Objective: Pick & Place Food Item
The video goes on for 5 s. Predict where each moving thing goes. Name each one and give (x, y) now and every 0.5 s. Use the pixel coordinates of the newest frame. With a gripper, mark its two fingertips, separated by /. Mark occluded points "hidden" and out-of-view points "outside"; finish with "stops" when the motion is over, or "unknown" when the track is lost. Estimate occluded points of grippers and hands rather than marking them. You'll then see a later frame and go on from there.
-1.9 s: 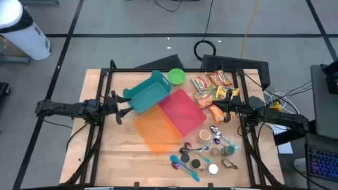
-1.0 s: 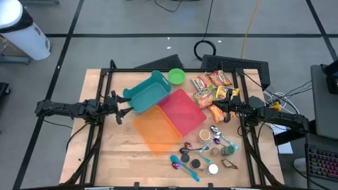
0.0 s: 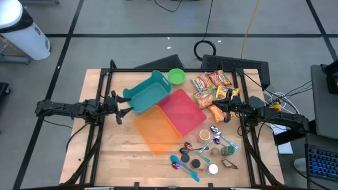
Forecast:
red snack bag: (219, 79) (219, 79) (219, 79) (219, 79) (219, 79) (219, 79) (219, 79) (219, 79) (219, 79) (216, 78) (208, 75)
robot's right gripper: (211, 104)/(211, 104) (211, 104)/(211, 104) (211, 104)/(211, 104) (213, 101)/(213, 101) (218, 96)/(218, 95) (206, 85)/(214, 81) (217, 76)/(225, 75) (218, 78)/(225, 77) (220, 78)/(223, 77) (221, 75)/(221, 75) (220, 64)/(220, 64)

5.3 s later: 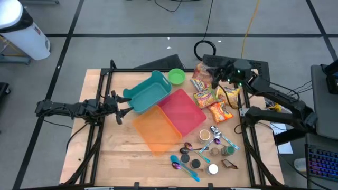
red snack bag: (204, 73) (194, 101) (181, 116) stops
yellow snack bag: (228, 96) (228, 96) (228, 96) (228, 96) (228, 96) (228, 96) (228, 96) (226, 92) (225, 88) (211, 86) (196, 84)
robot's right gripper: (206, 70)/(206, 70) (196, 85)/(196, 85) (187, 103)/(187, 99) (195, 102)/(197, 94) (209, 84)/(215, 80) (223, 88)/(230, 85) (222, 92)/(229, 89) (224, 91)/(226, 91) (223, 84)/(223, 84) (216, 75)/(216, 75) (198, 79)/(198, 79)

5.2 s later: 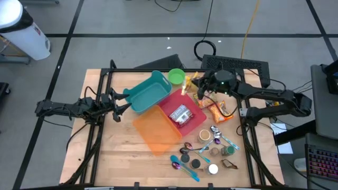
red snack bag: (181, 116) (181, 116) (181, 116) (184, 120) (186, 123) stops
yellow snack bag: (190, 83) (178, 96) (178, 101) (180, 107) (179, 108) (181, 109) (180, 108) stops
robot's right gripper: (190, 82)/(190, 82) (178, 94)/(178, 94) (176, 98)/(176, 98) (181, 106)/(181, 106) (177, 103)/(177, 103) (181, 108)/(181, 108) (178, 110)/(178, 108) (175, 109)/(176, 102) (196, 96)/(200, 90) (202, 94)/(207, 90) (201, 97)/(206, 93)

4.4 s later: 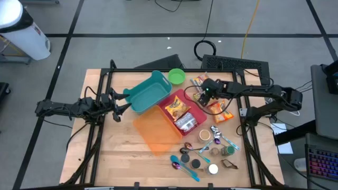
green and pink snack bag: (205, 98) (205, 98) (206, 98) (206, 97) (205, 92) (201, 88) (193, 89) (187, 97) (180, 101) (176, 103) (176, 105)
robot's right gripper: (201, 95)/(206, 90) (201, 96)/(206, 92) (202, 96)/(206, 93) (204, 93)/(204, 93) (203, 89)/(203, 89) (202, 84)/(202, 84) (193, 86)/(193, 86) (191, 95)/(191, 95) (180, 98)/(180, 98) (175, 100)/(175, 100) (176, 103)/(176, 103)

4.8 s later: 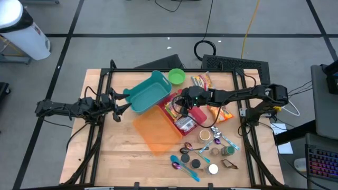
robot's right gripper: (175, 102)/(175, 102) (175, 104)/(175, 104) (174, 104)/(175, 101) (181, 100)/(184, 94) (207, 105)/(211, 100) (203, 95)/(207, 90) (211, 81)/(216, 78) (202, 94)/(206, 91) (208, 79)/(212, 76) (213, 84)/(217, 81) (204, 96)/(207, 94)

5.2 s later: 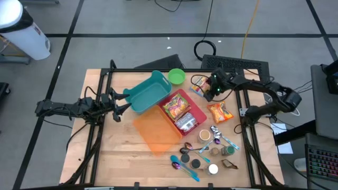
blue-edged colorful snack bag: (201, 87) (201, 87) (201, 87) (202, 87) (199, 92) (196, 97) (187, 109) (182, 118) (185, 120) stops
robot's right gripper: (203, 95)/(206, 93) (200, 83)/(203, 79) (200, 87)/(203, 81) (203, 85)/(205, 82) (203, 81)/(203, 81) (200, 90)/(200, 89) (193, 108)/(193, 108) (185, 118)/(185, 118) (188, 120)/(188, 120) (187, 120)/(188, 119) (183, 119)/(186, 114)

